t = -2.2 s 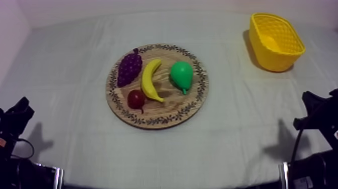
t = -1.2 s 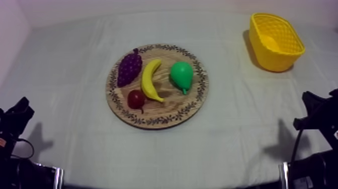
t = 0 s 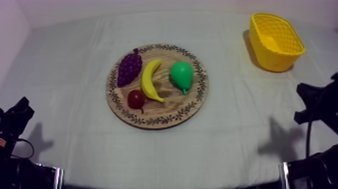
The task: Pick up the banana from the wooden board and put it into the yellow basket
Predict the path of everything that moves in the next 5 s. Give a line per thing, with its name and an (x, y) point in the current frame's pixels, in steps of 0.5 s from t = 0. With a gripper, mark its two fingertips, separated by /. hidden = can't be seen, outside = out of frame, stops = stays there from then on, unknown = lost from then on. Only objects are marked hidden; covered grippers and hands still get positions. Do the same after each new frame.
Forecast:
robot's right gripper: (298, 87)/(299, 87) (281, 47)/(281, 47) (247, 10)/(247, 10) (200, 17)/(201, 17) (169, 18)/(170, 18) (153, 29)/(154, 29) (131, 40)/(162, 32) (125, 48)/(169, 36) (136, 70)/(169, 59) (136, 78)/(164, 68) (136, 82)/(159, 73)

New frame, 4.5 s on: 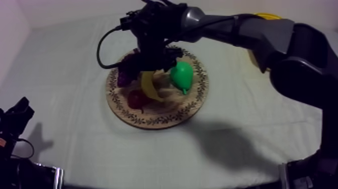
yellow toy banana: (150, 81) (155, 77) (159, 74) (181, 51) (231, 9) (279, 11) (288, 36) (278, 42) (272, 46) stops
robot's right gripper: (136, 78)/(164, 68) (136, 82)/(159, 73) (146, 75)/(157, 71) (166, 50)/(178, 47) (216, 2)/(228, 2) (267, 3)/(277, 4) (278, 31)/(289, 31) (268, 28)/(290, 27) (306, 28)/(310, 28) (321, 73)/(322, 73) (312, 94)/(312, 94)

